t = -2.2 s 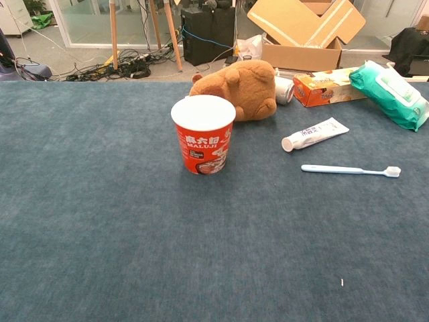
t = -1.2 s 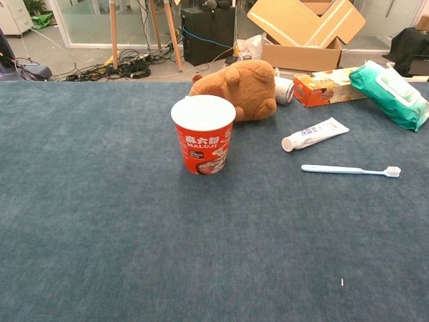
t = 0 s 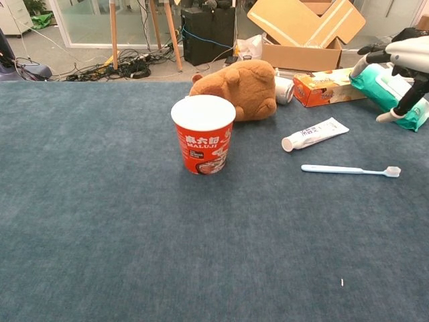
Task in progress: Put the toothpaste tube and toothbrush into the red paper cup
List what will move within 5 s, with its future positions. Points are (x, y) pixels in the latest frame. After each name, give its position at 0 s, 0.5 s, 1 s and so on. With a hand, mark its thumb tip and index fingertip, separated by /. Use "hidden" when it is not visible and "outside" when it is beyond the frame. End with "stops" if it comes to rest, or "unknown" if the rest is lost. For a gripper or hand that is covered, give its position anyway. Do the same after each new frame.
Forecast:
white toothpaste tube: (315, 135) (315, 135) (315, 135) (315, 135) (315, 135) (315, 135) (314, 134) (314, 135) (314, 135) (307, 125) (300, 112)
five-fingered robot hand: (378, 119)/(353, 75) (351, 128)/(335, 97) (332, 132)/(315, 101) (326, 133)/(312, 106) (320, 139)/(310, 117) (308, 144)/(300, 126) (299, 144)/(294, 130) (296, 144)/(293, 130) (295, 142)/(293, 129) (295, 127)/(292, 111) (294, 110)/(292, 89)

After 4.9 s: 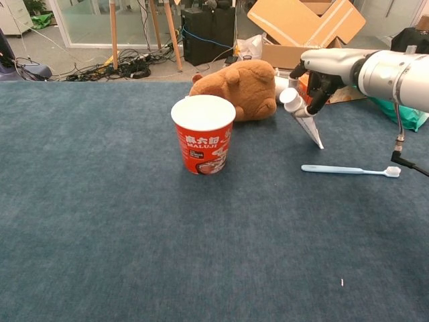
white toothpaste tube: (302, 115) (292, 101) (267, 82) (234, 38) (217, 41) (218, 69) (218, 94) (212, 108) (205, 114) (199, 118) (196, 120)
five-fingered robot hand: (295, 113)/(292, 93) (292, 95)/(290, 72) (266, 76)/(264, 50) (234, 24)/(233, 11) (216, 31)/(215, 10) (217, 62)/(216, 33) (216, 86)/(214, 61) (209, 99)/(207, 75) (200, 105)/(199, 83) (192, 110)/(191, 90) (188, 112)/(187, 92)

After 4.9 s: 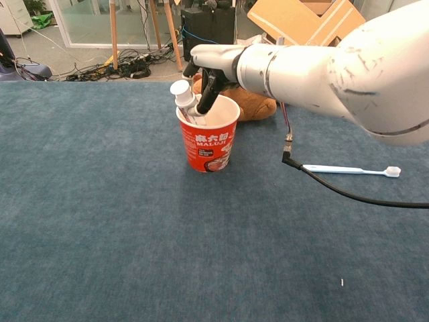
five-fingered robot hand: (188, 112)/(188, 92) (188, 114)/(186, 94) (192, 121)/(188, 98) (198, 118)/(192, 95) (216, 105)/(208, 83) (278, 96)/(267, 72) (345, 123)/(333, 102) (359, 153)/(350, 134) (358, 167)/(351, 153) (342, 174)/(336, 162) (331, 173)/(325, 162)

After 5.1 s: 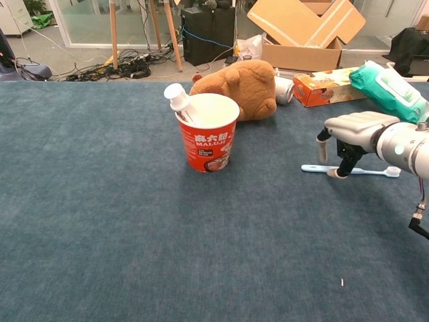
light blue toothbrush: (351, 170) (351, 170) (351, 170) (351, 171) (348, 167) (340, 152) (321, 127) (286, 84) (233, 72) (199, 66) (180, 83)
five-fingered robot hand: (328, 172)/(323, 162) (324, 174)/(320, 164) (322, 172)/(320, 165) (322, 174)/(320, 166) (319, 170)/(318, 162) (313, 152)/(312, 142) (295, 126)/(294, 115) (259, 79)/(259, 66) (208, 64)/(209, 52) (173, 57)/(176, 46) (155, 75)/(158, 64)

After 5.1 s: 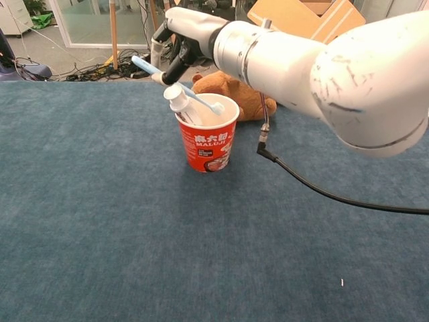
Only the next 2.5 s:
light blue toothbrush: (178, 85) (191, 85) (193, 113) (195, 117) stops
five-fingered robot hand: (152, 77)/(156, 66) (169, 75)/(171, 64) (181, 76)/(179, 63) (235, 75)/(226, 52) (356, 100)/(331, 58) outside

